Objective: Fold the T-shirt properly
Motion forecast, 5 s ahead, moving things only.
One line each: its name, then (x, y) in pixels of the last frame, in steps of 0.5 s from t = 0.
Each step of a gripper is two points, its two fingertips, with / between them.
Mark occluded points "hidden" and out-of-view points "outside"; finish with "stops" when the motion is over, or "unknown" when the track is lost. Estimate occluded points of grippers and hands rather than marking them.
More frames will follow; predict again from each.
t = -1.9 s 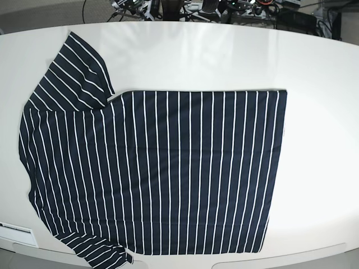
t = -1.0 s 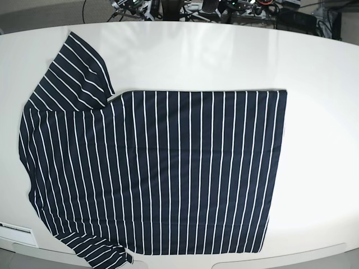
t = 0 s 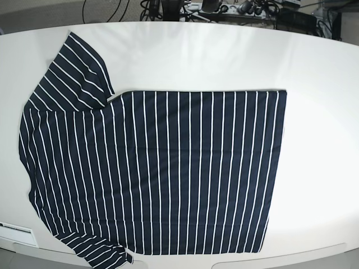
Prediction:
robot's left gripper: outside outside outside (248, 35)/(248, 34) (255, 64)/(254, 64) (271, 83)/(266, 67) (268, 84)/(267, 67) (258, 97)/(258, 81) (255, 90)/(255, 89) (254, 91)/(254, 90) (254, 95)/(254, 94)
robot's right gripper: outside outside (79, 7)/(78, 8) (88, 38)/(87, 38) (96, 78)/(95, 78) (98, 70)/(97, 71) (101, 67)/(100, 68) (103, 64)/(102, 65) (99, 61)/(84, 72) (85, 67)/(72, 76) (65, 87)/(63, 87)

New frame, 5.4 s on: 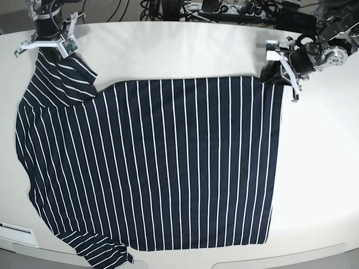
navy white-striped T-shirt: (146, 159) (145, 145) (143, 140) (141, 152) (140, 163) (140, 165) (140, 165) (140, 165) (140, 165) (139, 165) (142, 161)
robot's left gripper: (259, 73)/(259, 72) (266, 63)/(266, 62) (270, 85)/(270, 84) (257, 112)/(257, 111) (261, 139)/(261, 138) (259, 152)/(258, 151) (261, 161)/(261, 161) (275, 171)/(274, 171) (248, 167)/(248, 167) (231, 148)/(231, 148) (251, 136)/(251, 136)
robot's right gripper: (61, 66)/(60, 67) (50, 30)/(49, 31) (40, 60)/(39, 61) (57, 116)/(55, 117) (44, 147)/(43, 148) (51, 160)/(50, 161) (35, 169)/(34, 169) (34, 162)/(33, 162) (52, 154)/(51, 154) (50, 125)/(49, 125) (50, 114)/(50, 114)

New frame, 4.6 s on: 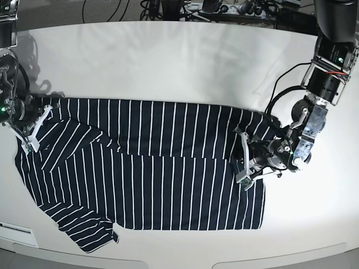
navy white-striped T-shirt: (139, 165) (143, 160) (145, 155) (146, 145) (147, 123) (147, 117) (149, 105) (150, 101) (152, 97) stops
robot's left gripper: (233, 146)/(232, 146) (254, 135)/(253, 135) (251, 121)/(251, 121) (252, 104)/(251, 103) (258, 80)/(258, 79) (257, 69)/(257, 69) (261, 60)/(261, 60) (263, 52)/(263, 52) (265, 53)/(265, 53) (269, 69)/(269, 68) (287, 115)/(287, 115)
robot's right gripper: (49, 121)/(49, 122) (50, 114)/(50, 114) (55, 109)/(55, 109) (58, 89)/(57, 89) (48, 75)/(47, 75) (51, 63)/(50, 63) (56, 49)/(55, 49) (55, 48)/(54, 48) (54, 49)/(53, 49) (54, 62)/(53, 62) (51, 88)/(50, 88)

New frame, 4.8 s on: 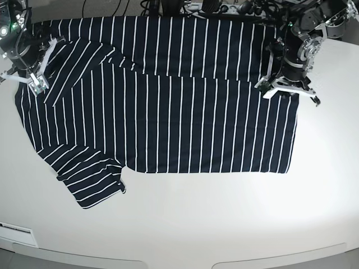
robot's left gripper: (279, 92)/(278, 92) (309, 160)/(308, 160) (302, 182)/(302, 182) (300, 170)/(289, 173) (272, 167)/(261, 169) (270, 167)/(269, 167) (270, 168)/(269, 168) (270, 168)/(269, 168) (269, 168)/(268, 168) (267, 182)/(267, 182) (276, 157)/(275, 157)
robot's right gripper: (51, 83)/(50, 83) (51, 88)/(50, 88) (52, 88)/(51, 89) (52, 89)/(52, 89) (52, 89)/(52, 90) (46, 125)/(45, 126) (28, 171)/(17, 168) (47, 171)/(38, 165) (54, 167)/(53, 167) (62, 179)/(62, 179) (51, 147)/(51, 148)

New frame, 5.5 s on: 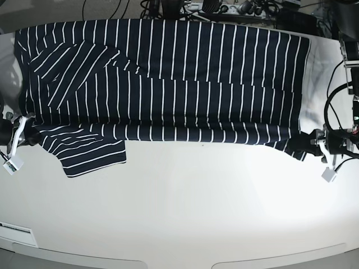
navy white-striped T-shirt: (157, 87) (157, 83) (157, 79) (157, 75) (157, 75) (157, 75) (157, 75) (158, 73) (160, 71) stops
robot's left gripper: (287, 152)/(287, 152) (289, 149)/(288, 149) (286, 135)/(286, 135) (278, 105)/(277, 105) (281, 108)/(273, 98) (285, 107)/(275, 97) stops
robot's right gripper: (43, 143)/(42, 144) (36, 132)/(35, 133) (39, 115)/(38, 115) (39, 116)/(38, 117) (51, 150)/(40, 158) (63, 154)/(49, 154) (72, 151)/(67, 152) (78, 138)/(78, 139) (74, 87)/(74, 89) (75, 54)/(74, 56) (65, 55)/(64, 57)

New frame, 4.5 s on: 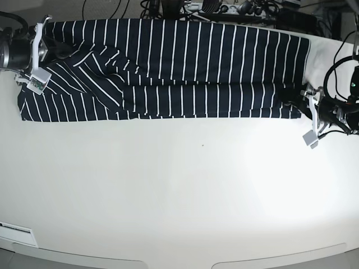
navy white-striped T-shirt: (160, 71) (160, 71) (160, 71) (160, 71) (158, 72) (152, 75) (140, 79) (129, 83) stops
robot's left gripper: (284, 107)/(275, 98) (284, 107)/(275, 98) (284, 107)/(275, 98) (283, 109)/(274, 100) (286, 124)/(277, 114) (297, 157)/(287, 147) (321, 172)/(310, 165) (328, 142)/(317, 141) (289, 109)/(280, 109) (261, 105)/(253, 105) (245, 106)/(236, 105)
robot's right gripper: (75, 55)/(74, 57) (66, 54)/(66, 55) (47, 74)/(35, 90) (55, 91)/(55, 92) (70, 98)/(69, 98) (55, 102)/(54, 102) (30, 110)/(29, 110) (38, 123)/(21, 120) outside stops

